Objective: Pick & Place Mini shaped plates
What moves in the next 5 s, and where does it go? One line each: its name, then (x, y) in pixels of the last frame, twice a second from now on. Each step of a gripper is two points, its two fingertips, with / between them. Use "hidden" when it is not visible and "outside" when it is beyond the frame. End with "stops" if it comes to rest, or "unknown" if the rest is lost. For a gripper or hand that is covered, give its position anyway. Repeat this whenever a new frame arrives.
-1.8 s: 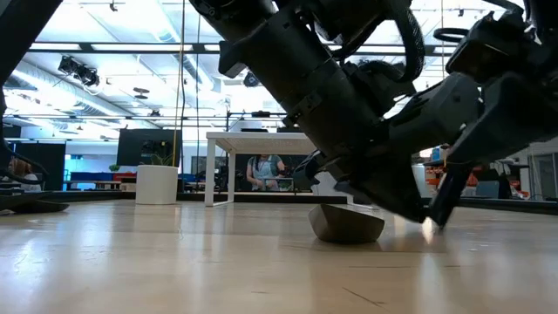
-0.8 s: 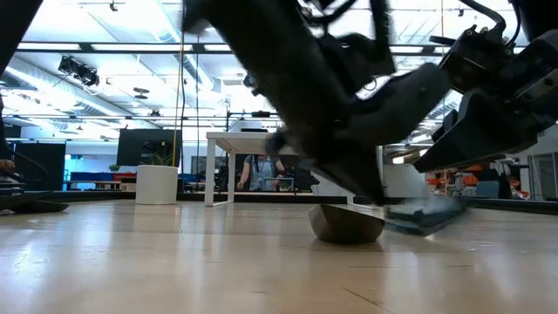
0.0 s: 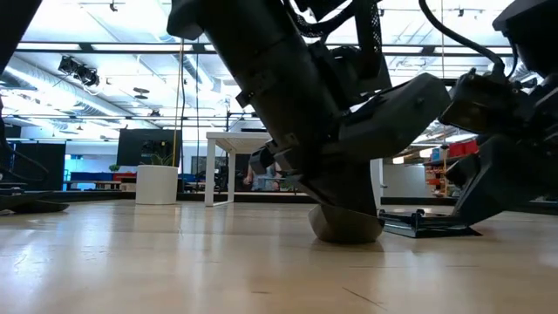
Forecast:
black rectangular mini plate: (427, 225) (422, 224) (415, 215) (408, 207) (414, 206) (459, 231) (455, 228) (441, 211) (466, 204) (481, 221) (480, 211)
robot's left gripper: (372, 227)/(372, 227) (374, 227)/(375, 227) (373, 228)/(374, 228) (373, 228)/(374, 228) (383, 225)/(384, 225) (402, 219)/(403, 219) (409, 222)/(409, 222) (406, 222)/(407, 222) (440, 213)/(441, 213) (428, 214)/(429, 214) (443, 220)/(444, 220)
robot's right gripper: (459, 225)/(459, 225) (438, 212)/(437, 212) (453, 214)/(453, 214) (442, 224)/(442, 224) (409, 157)/(409, 157) (443, 173)/(443, 173) (523, 240)/(523, 240) (456, 198)/(456, 198) (418, 155)/(418, 155) (452, 188)/(452, 188) (511, 228)/(510, 228)

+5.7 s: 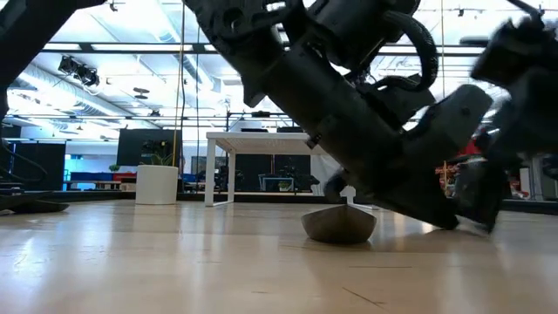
black rectangular mini plate: (478, 197) (491, 207) (504, 217) (487, 221) (457, 221) (457, 221) (448, 210) (443, 201) (444, 203) (449, 210) (455, 216)
robot's left gripper: (448, 231)/(449, 231) (425, 228)/(425, 228) (312, 169)/(312, 169) (334, 145)/(335, 145) (374, 141)/(381, 139) (401, 208)/(425, 198) (398, 225)/(420, 218) (407, 222)/(409, 221) (407, 218)/(410, 217) (406, 217)/(409, 216) (391, 225)/(427, 211)
robot's right gripper: (487, 163)/(487, 163) (456, 158)/(456, 158) outside (456, 194)/(453, 197) (405, 156)/(405, 156) (504, 125)/(503, 125) (503, 119)/(502, 120) (504, 119)/(503, 120) outside/(556, 187) (489, 225)/(488, 226) (478, 223)/(478, 224)

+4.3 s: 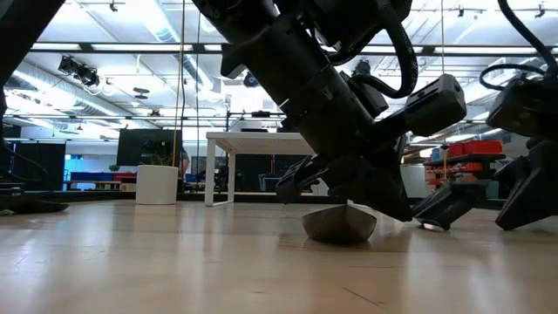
black rectangular mini plate: (445, 206) (455, 215) (454, 217) (452, 218) (452, 218) (449, 215) (432, 206) (426, 202) (390, 123) (291, 56) (262, 99)
robot's left gripper: (406, 217)/(409, 216) (396, 221)/(415, 214) (381, 222)/(419, 207) (369, 183)/(400, 174) (447, 185)/(480, 187) (456, 198)/(477, 203) (428, 218)/(442, 227) (429, 200)/(430, 201) (400, 85)/(400, 85) (285, 37)/(285, 37) (259, 90)/(259, 90)
robot's right gripper: (504, 224)/(503, 225) (478, 223)/(477, 223) (478, 224)/(477, 224) (477, 223)/(476, 223) (522, 187)/(520, 187) outside outside outside outside (527, 73)/(525, 74) (422, 102)/(422, 102)

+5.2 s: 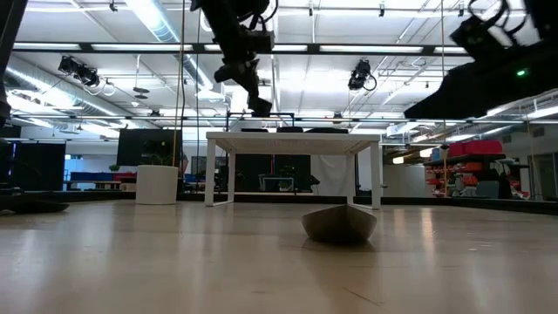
black rectangular mini plate: (260, 106) (260, 126) (256, 128) stops
black shallow mini dish: (35, 206) (35, 206) (35, 206) (35, 206) (35, 206) (40, 205) (54, 204) (63, 203) (63, 203) (77, 204) (129, 173)
robot's left gripper: (258, 95)/(258, 95) (258, 115)/(258, 115) (255, 118)/(253, 121) (222, 95)/(228, 95) (87, 77)/(99, 75) outside (6, 212)/(6, 213) (142, 181)/(142, 182) (58, 178)/(63, 181) (91, 211)/(89, 212) (119, 187)/(119, 187)
robot's right gripper: (406, 112)/(406, 112) (388, 118)/(389, 118) (377, 113)/(377, 113) (354, 108)/(355, 108) (337, 95)/(337, 94) (335, 97)/(335, 97) (335, 98)/(335, 98) (334, 101)/(335, 100) (334, 105)/(335, 105) stops

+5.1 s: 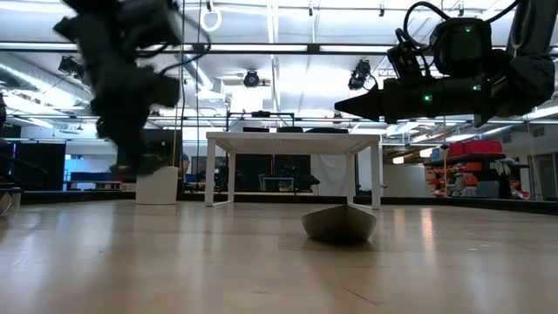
black shallow mini dish: (141, 165) (195, 151) (250, 137) (293, 127) (294, 127) (294, 126) (295, 126) (301, 126) (304, 128) (301, 128) (293, 129)
robot's left gripper: (139, 171)/(139, 171) (266, 80)/(266, 80) (286, 124)/(287, 124) (288, 125)/(289, 125) (287, 126)/(295, 121) (298, 121)/(302, 119) (277, 129)/(278, 129) (283, 129)/(283, 129) (308, 128)/(308, 128) (298, 126)/(298, 126) (300, 127)/(300, 127)
robot's right gripper: (335, 107)/(335, 107) (336, 123)/(336, 122) (343, 135)/(344, 135) stops

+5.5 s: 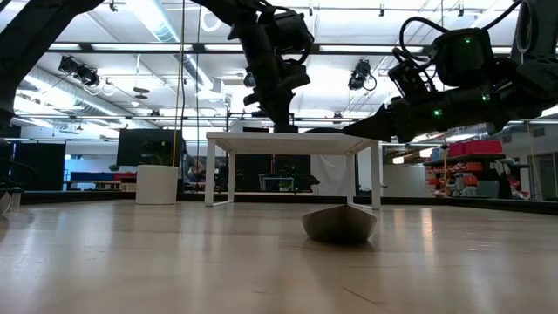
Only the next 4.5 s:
black shallow mini dish: (286, 129) (275, 128) stops
black pointed mini plate: hidden hidden hidden hidden hidden (5, 204) (7, 204) (19, 202) (48, 197) (206, 106)
robot's left gripper: (285, 134)/(286, 134) (274, 117)/(275, 117) (255, 109)/(256, 109) (149, 137)/(149, 138) outside (89, 187)/(89, 187) outside outside outside (177, 125)/(177, 125)
robot's right gripper: (343, 132)/(343, 132) (343, 132)/(343, 132) (343, 132)/(343, 132) (346, 125)/(346, 126) (346, 118)/(346, 118) stops

